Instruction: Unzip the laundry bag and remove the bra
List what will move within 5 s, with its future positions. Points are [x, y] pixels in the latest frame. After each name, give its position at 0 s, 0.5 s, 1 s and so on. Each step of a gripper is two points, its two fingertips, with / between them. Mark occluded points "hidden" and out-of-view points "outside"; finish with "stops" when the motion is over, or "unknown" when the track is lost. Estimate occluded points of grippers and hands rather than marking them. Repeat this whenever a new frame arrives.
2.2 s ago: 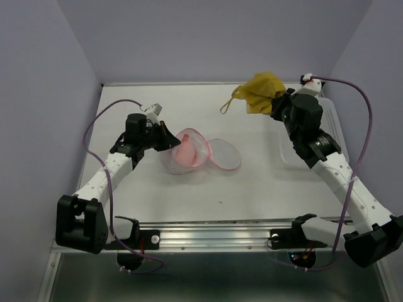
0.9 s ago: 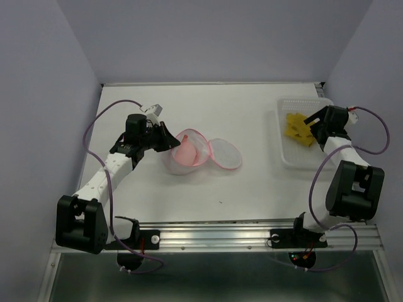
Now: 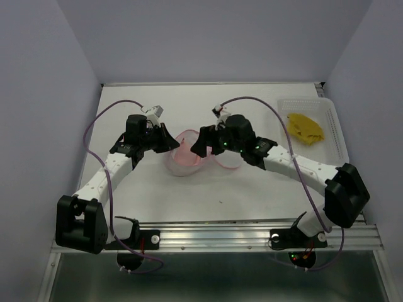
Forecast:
pink bra: [186, 154] [186, 154] [187, 154] [188, 154] [188, 155] [188, 156] [188, 156] [191, 156] [193, 148] [210, 121] [294, 103]
white mesh laundry bag with pink trim: [200, 153] [200, 154] [200, 154] [200, 154] [201, 155] [201, 156] [201, 156] [202, 157] [204, 164] stops
robot's right gripper: [192, 148]/[206, 143] [179, 162]/[193, 153] [175, 164]/[189, 153] [181, 150]/[196, 140] [180, 158]/[196, 149] [177, 161]/[191, 152] [184, 156]/[185, 156] [191, 156]/[191, 156] [200, 149]/[200, 149] [217, 121]/[217, 121] [302, 96]/[302, 96]

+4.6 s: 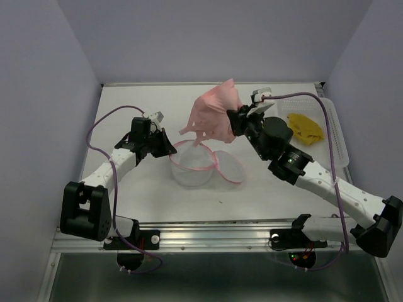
pink bra: [214, 113] [323, 99] [318, 130] [303, 146] stops
white mesh laundry bag with pink trim: [205, 164] [205, 164] [205, 164] [205, 164] [205, 164] [205, 164] [205, 164] [205, 163] [205, 162] [202, 161] [195, 166]
robot's left gripper: [176, 151]/[176, 151] [176, 151]/[176, 151] [177, 151]/[177, 151] [177, 151]/[177, 151] [177, 151]/[177, 151] [176, 151]/[176, 151] [176, 151]/[176, 151] [176, 152]/[176, 152] [177, 152]/[177, 152] [189, 157]/[189, 157] [182, 159]/[182, 159]
robot's right gripper: [231, 108]/[231, 108] [327, 102]/[327, 102] [321, 136]/[321, 136] [303, 139]/[319, 153] [267, 123]/[282, 130] [242, 170]/[254, 177] [234, 171]/[242, 180] [236, 174]/[238, 175] [242, 163]/[242, 163] [233, 128]/[233, 128] [193, 164]/[193, 164]

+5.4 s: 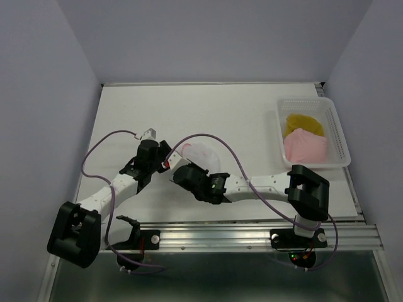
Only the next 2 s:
robot's left gripper: [172, 162]/[180, 157] [158, 168]/[170, 160] [137, 160]/[153, 148] [121, 148]/[140, 138] [100, 143]/[123, 133]
robot's right gripper: [193, 166]/[193, 166] [187, 177]/[187, 176] [184, 180]/[194, 168] [227, 119]/[249, 115] [299, 111]/[326, 118]

